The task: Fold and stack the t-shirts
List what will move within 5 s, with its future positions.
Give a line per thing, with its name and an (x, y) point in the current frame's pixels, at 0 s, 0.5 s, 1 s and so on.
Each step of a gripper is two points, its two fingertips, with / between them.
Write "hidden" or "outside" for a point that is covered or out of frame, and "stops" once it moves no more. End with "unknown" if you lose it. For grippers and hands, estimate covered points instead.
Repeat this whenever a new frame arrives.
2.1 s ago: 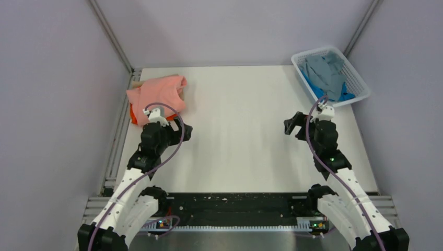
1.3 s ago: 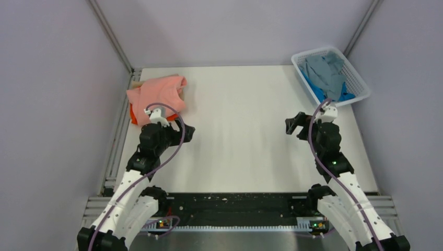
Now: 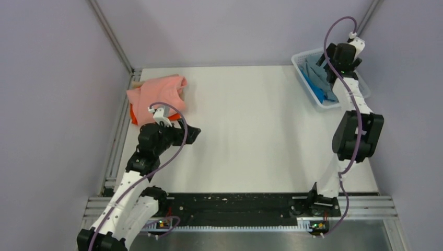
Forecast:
grey-blue t-shirt: (325, 75) (324, 75) (326, 63) (332, 33) (280, 79) (278, 101) (277, 119) (277, 119) (277, 119) (276, 116) (271, 103)
robot's right gripper: (323, 61)/(340, 70) (316, 70)/(323, 74) (331, 55)/(332, 55) outside (304, 39)/(305, 39) (293, 104)/(302, 111) (271, 99)/(292, 97) (246, 116)/(262, 106) (253, 118)/(268, 109) (265, 111)/(266, 110) (257, 77)/(257, 77)

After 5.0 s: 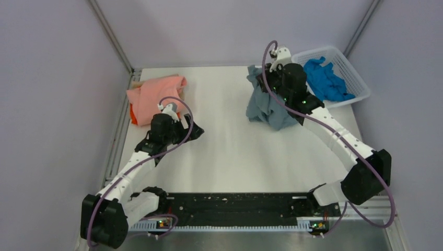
grey-blue t-shirt: (271, 103) (257, 118) (248, 128) (248, 128) (248, 128) (249, 120) (250, 101) (255, 101) (255, 134) stops
robot's left gripper: (188, 135)/(203, 131) (187, 134)/(202, 130) (189, 138)/(205, 132) (201, 141)/(216, 136) (225, 139)/(238, 138) (230, 140)/(230, 140) (212, 93)/(212, 93) (209, 78)/(209, 78) (198, 133)/(217, 134) (206, 137)/(223, 133) (223, 141)/(237, 139)
robot's right gripper: (256, 76)/(256, 76) (259, 70)/(259, 70) (279, 126)/(280, 126) (283, 118)/(283, 118) (284, 118)/(284, 118) (285, 116)/(285, 117) (303, 68)/(303, 68) (326, 64)/(327, 64) (292, 120)/(292, 120) (293, 116)/(293, 116) (294, 116)/(294, 116)

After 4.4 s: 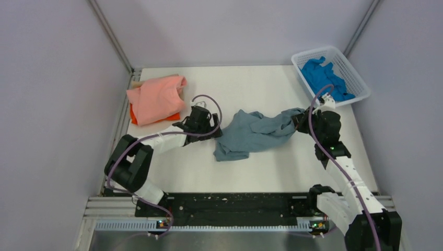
grey-blue t-shirt: (255, 133) (256, 133) (256, 133) (256, 133) (255, 120) (289, 113) (274, 141) (241, 134) (239, 135) (239, 135) (248, 132)
robot's left gripper: (204, 137)/(221, 133) (222, 141)/(236, 137) (221, 139)/(237, 138) (233, 137)/(233, 137) (217, 104)/(217, 104) (173, 91)/(173, 91) (171, 62)/(171, 62) (187, 85)/(198, 84) (189, 94)/(208, 90) (206, 124)/(223, 121) (223, 142)/(239, 139)
robot's right gripper: (293, 116)/(293, 116) (293, 116)/(294, 116) (294, 116)/(294, 116) (293, 115)/(294, 116) (298, 93)/(298, 93) (375, 86)/(376, 86) (357, 58)/(357, 57) (283, 75)/(290, 76) (279, 83)/(293, 86) (260, 128)/(272, 131) (253, 120)/(266, 123)

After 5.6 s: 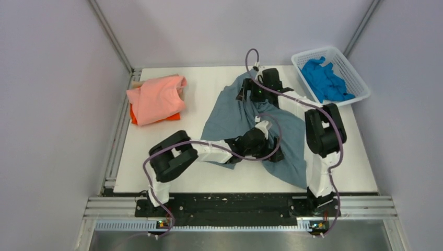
robot's left gripper: (268, 154)/(284, 157) (205, 128)/(223, 124) (216, 133)/(231, 130) (226, 153)/(242, 151) (208, 142)/(227, 141) (202, 175)/(219, 175) (217, 173)/(225, 172) (200, 151)/(200, 151) (183, 143)/(183, 143) stops
robot's right gripper: (237, 98)/(250, 98) (272, 116)/(288, 119) (270, 139)/(285, 144) (266, 118)/(283, 123) (281, 112)/(300, 118) (288, 124)/(307, 131) (288, 127)/(307, 134) (288, 127)/(307, 134) (286, 142)/(304, 151) (287, 162)/(303, 175) (289, 168)/(304, 178)

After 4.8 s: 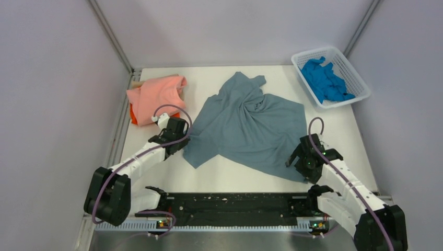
grey-blue t-shirt: (251, 128) (249, 123) (247, 117) (243, 112) (238, 123) (233, 134) (238, 139) (242, 144) (243, 145) (246, 151) (246, 155)
robot's left gripper: (184, 141)/(184, 141) (183, 142)/(183, 142) (183, 139)/(183, 139) (175, 95)/(175, 95) (116, 66)/(116, 66) (92, 47)/(92, 47) (187, 57)/(187, 57) (197, 86)/(197, 86) (198, 87)/(198, 87) (199, 124)/(199, 124) (194, 162)/(206, 157)
robot's right gripper: (288, 166)/(305, 178) (294, 171)/(300, 174) (295, 155)/(295, 155) (311, 108)/(311, 108) (360, 85)/(360, 85) (380, 84)/(381, 85) (314, 89)/(314, 89) (302, 101)/(302, 101) (307, 93)/(307, 94) (314, 103)/(314, 103) (310, 116)/(323, 119)

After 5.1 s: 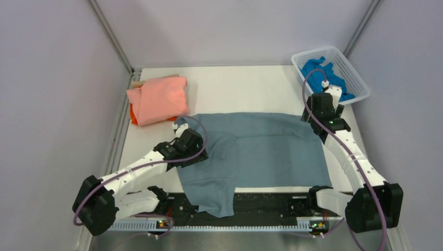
grey-blue t-shirt: (246, 155) (246, 155) (246, 155) (246, 155) (246, 155) (246, 155) (244, 153) (240, 142) (238, 137) stops
robot's left gripper: (193, 161)/(207, 156) (194, 132)/(211, 124) (199, 132)/(214, 124) (198, 132)/(213, 124) (196, 132)/(210, 124) (205, 131)/(221, 127) (209, 125)/(223, 121) (205, 110)/(219, 105) (200, 114)/(216, 110) (195, 166)/(212, 165) (183, 192)/(199, 191)
robot's right gripper: (310, 115)/(329, 121) (263, 121)/(280, 121) (221, 153)/(228, 148) (220, 153)/(221, 153) (231, 157)/(241, 150) (264, 130)/(284, 130) (272, 130)/(290, 133) (272, 113)/(289, 118) (278, 104)/(296, 109) (283, 118)/(302, 122) (282, 122)/(300, 127)

